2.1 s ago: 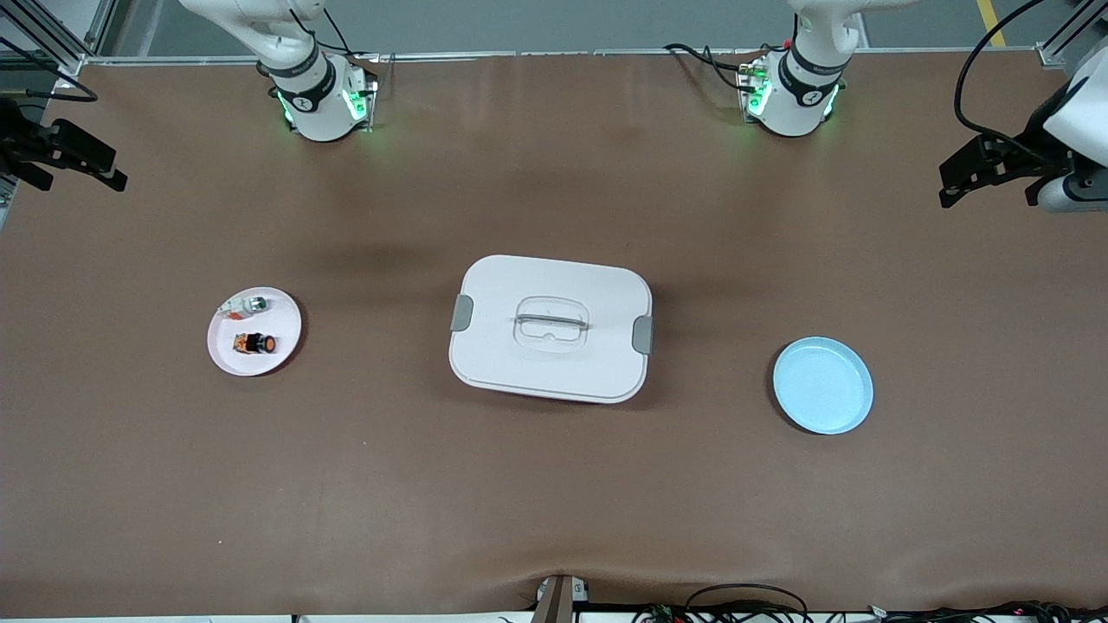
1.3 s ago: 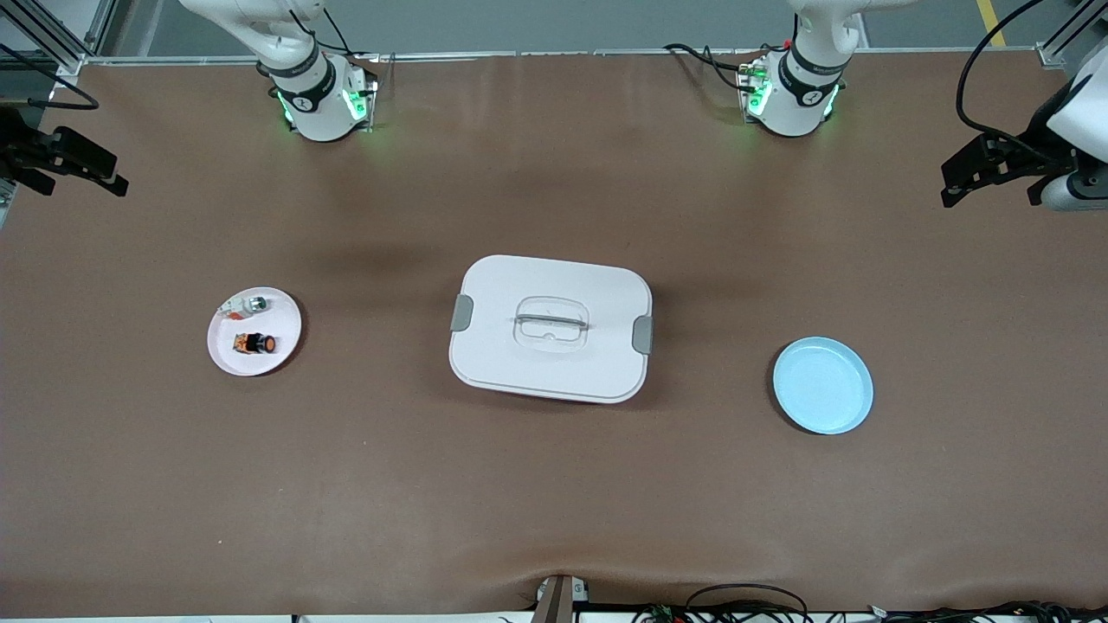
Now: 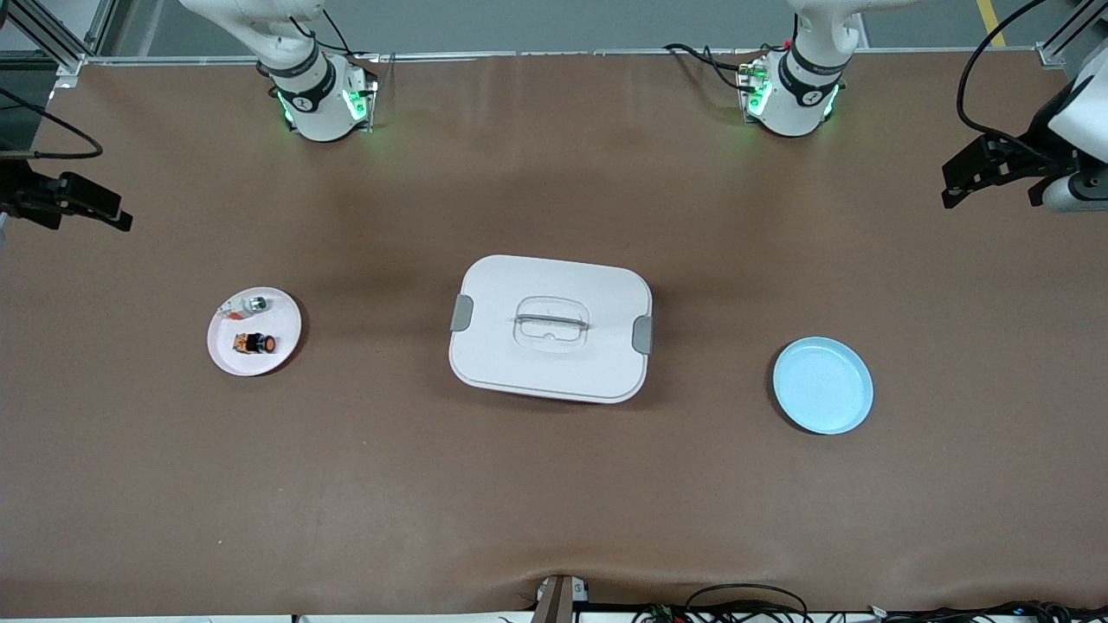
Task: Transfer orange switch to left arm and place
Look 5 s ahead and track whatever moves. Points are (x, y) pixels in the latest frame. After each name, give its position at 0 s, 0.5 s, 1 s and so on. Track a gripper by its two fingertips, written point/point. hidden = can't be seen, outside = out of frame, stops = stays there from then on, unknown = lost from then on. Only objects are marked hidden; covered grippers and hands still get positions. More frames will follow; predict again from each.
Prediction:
robot's left gripper: (948, 203)/(1027, 201) (952, 206)/(1031, 203) (950, 208)/(1028, 206) (950, 209)/(1028, 206) (945, 225)/(1022, 223) (940, 224)/(1017, 223) (941, 220)/(1019, 218) (941, 216)/(1020, 215) (929, 215)/(1007, 215) stops
robot's right gripper: (63, 224)/(128, 225) (95, 253)/(154, 256) (115, 283)/(169, 287) (163, 317)/(212, 321) (199, 334)/(244, 337) (219, 339)/(262, 341) (227, 337)/(269, 339) (231, 340)/(273, 342) stops

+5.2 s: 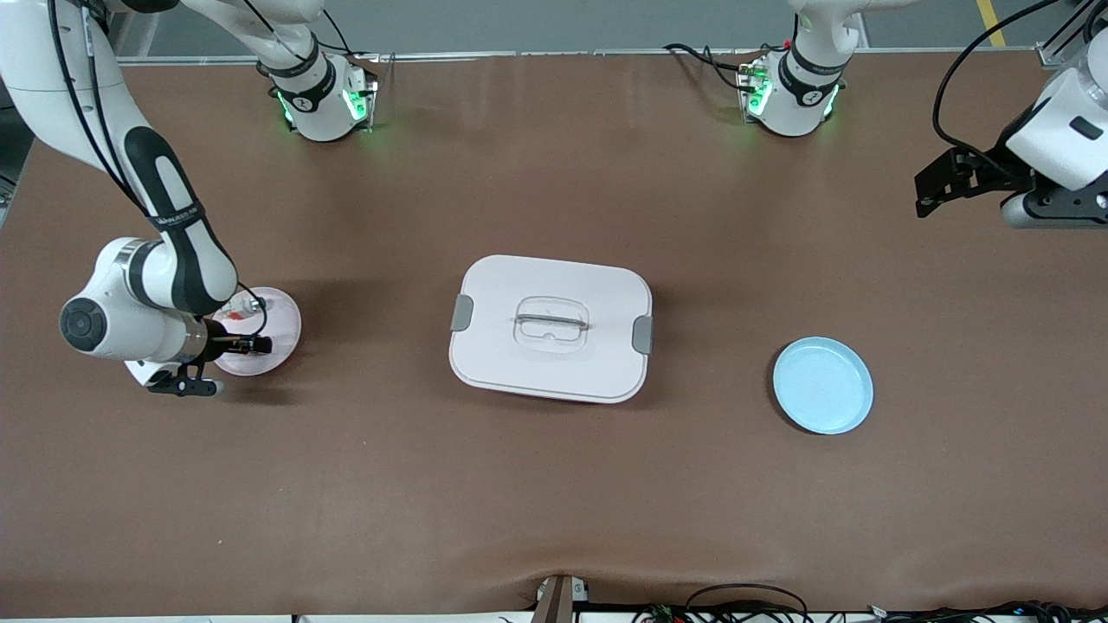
orange and black switch: (253, 344) (253, 338) (276, 326) (336, 313) (397, 300) (456, 286) (504, 281) (534, 273) (550, 276) (561, 285) (571, 304)
robot's left gripper: (920, 212)/(997, 213) (875, 217)/(949, 223) (847, 214)/(916, 224) (809, 214)/(867, 244) (722, 228)/(766, 263) (638, 236)/(679, 253) (593, 260)/(629, 267) (553, 274)/(586, 278) (537, 272)/(570, 279) (541, 281)/(559, 286) (546, 285)/(561, 291)
robot's right gripper: (234, 345)/(265, 347) (236, 334)/(265, 340) (263, 316)/(290, 329) (327, 303)/(353, 324) (392, 289)/(417, 316) (453, 273)/(472, 310) (501, 272)/(514, 313) (532, 266)/(541, 310) (553, 264)/(561, 310) (562, 272)/(570, 317) (566, 275)/(573, 322)

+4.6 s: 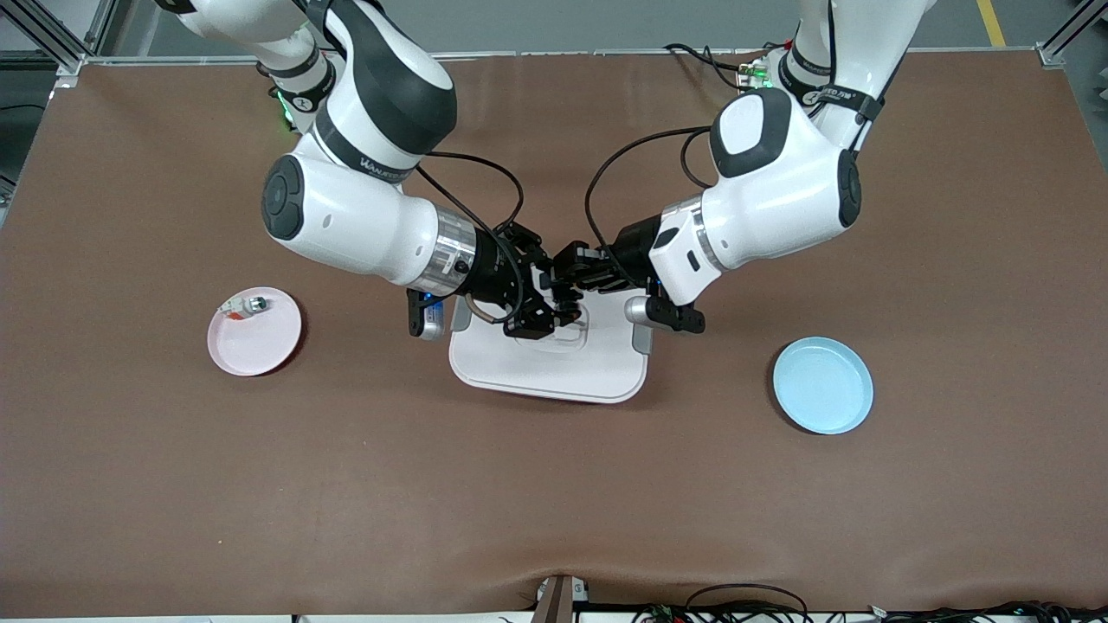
orange and black switch: (563, 287) (573, 308) (635, 325) (740, 324) (798, 342) (827, 366) (834, 379) (829, 382) stops
robot's left gripper: (542, 282)/(557, 287) (551, 289)/(567, 295) (612, 305)/(629, 312) (731, 304)/(748, 316) (806, 325)/(819, 340) (836, 358)/(845, 376) (842, 375)/(847, 392) (837, 381)/(839, 398) (829, 377)/(831, 393) (832, 370)/(835, 408) (860, 367)/(871, 416)
robot's right gripper: (563, 272)/(570, 318) (564, 274)/(572, 325) (529, 282)/(542, 341) (444, 291)/(484, 330) (335, 299)/(391, 318) (210, 295)/(271, 301) (127, 281)/(189, 284) (112, 273)/(175, 278) (82, 272)/(144, 280) (76, 281)/(139, 290) (45, 261)/(113, 271)

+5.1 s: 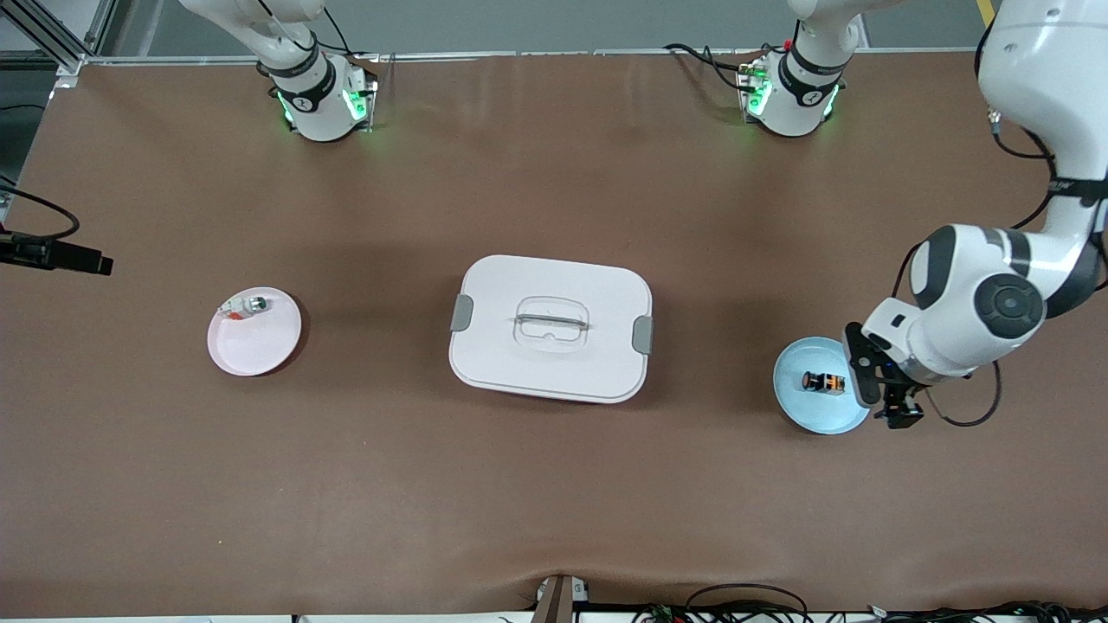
robot's left gripper: (867, 364)/(881, 414) (912, 350)/(947, 403) (967, 351)/(1026, 395) (940, 325)/(1005, 351) (888, 275)/(958, 283) (926, 231)/(1000, 228) (934, 205)/(1008, 200) (926, 181)/(999, 178) (928, 184)/(1002, 180) (929, 195)/(1003, 192) (931, 200)/(1005, 198)
robot's right gripper: (40, 257)/(108, 266) (26, 252)/(95, 263) (25, 235)/(95, 245) (38, 224)/(109, 232) (33, 222)/(102, 231) (38, 213)/(106, 222) (47, 211)/(113, 223) (48, 208)/(114, 219) stops

